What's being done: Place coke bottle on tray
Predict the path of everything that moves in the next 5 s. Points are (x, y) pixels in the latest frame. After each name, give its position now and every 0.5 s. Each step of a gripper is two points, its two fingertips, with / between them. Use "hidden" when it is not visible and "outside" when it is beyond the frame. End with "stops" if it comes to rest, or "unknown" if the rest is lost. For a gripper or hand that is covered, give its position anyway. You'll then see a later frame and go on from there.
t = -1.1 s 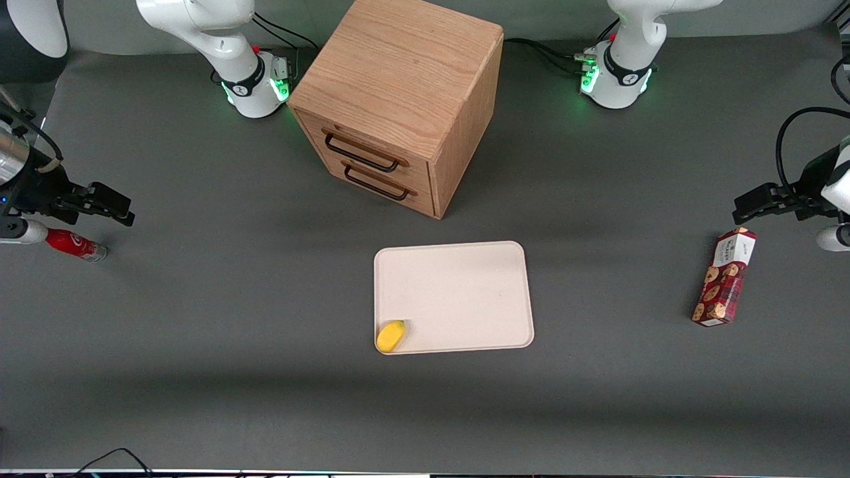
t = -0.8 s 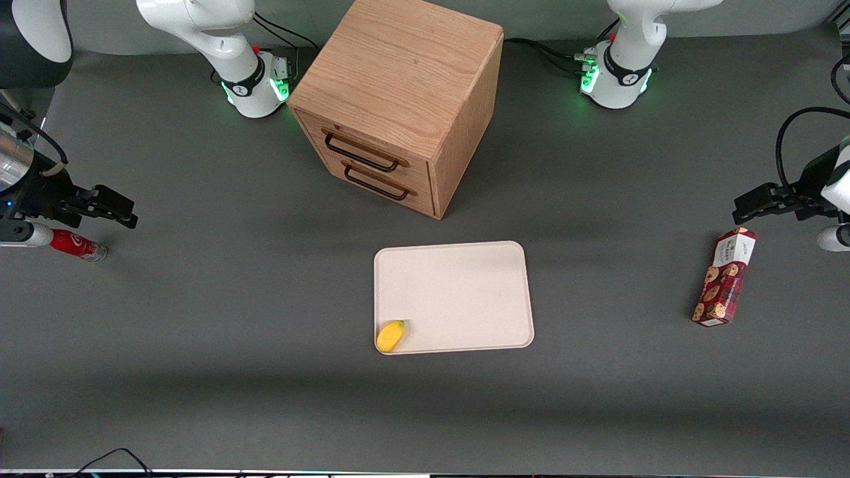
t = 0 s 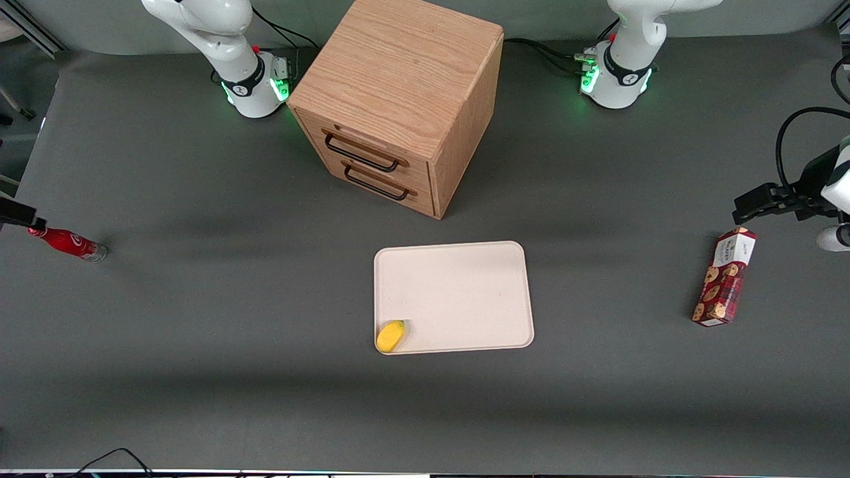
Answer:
red coke bottle: (72, 243) (72, 243) (72, 243) (72, 243) (72, 243) (66, 249) (53, 264) (65, 281) (130, 290) (244, 263) (354, 264)
gripper: outside/(47, 227) outside/(31, 245) (9, 238)/(49, 236) (23, 233)/(62, 229) (36, 236)/(63, 234) (43, 238)/(59, 236) (23, 253)/(40, 251) (20, 281)/(39, 281) (97, 284)/(114, 288) (228, 243)/(247, 250) (341, 246)/(358, 255)

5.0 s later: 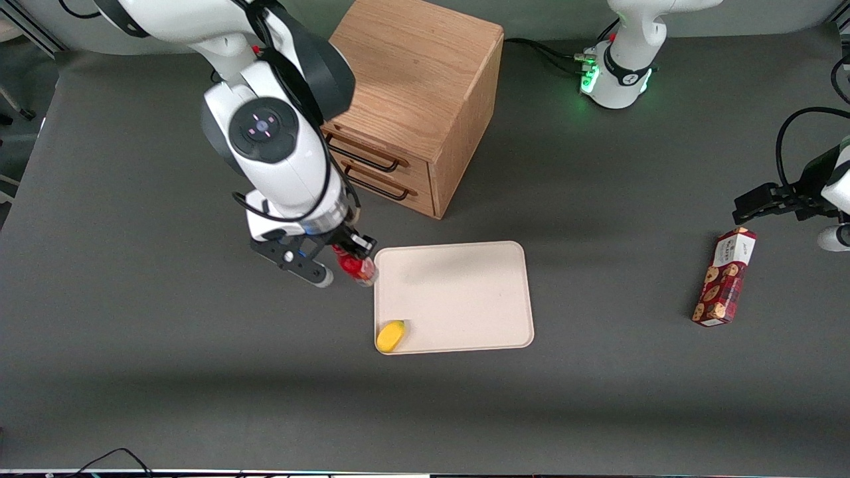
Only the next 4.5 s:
red coke bottle: (353, 263) (387, 300) (394, 293) stops
gripper: (340, 246)/(357, 254) (376, 284)/(389, 293) (386, 283)/(399, 293) (382, 280)/(402, 293) (361, 277)/(395, 299) (260, 266)/(307, 279) (115, 273)/(171, 272) (10, 253)/(69, 246) (39, 274)/(91, 267) (48, 265)/(98, 259)

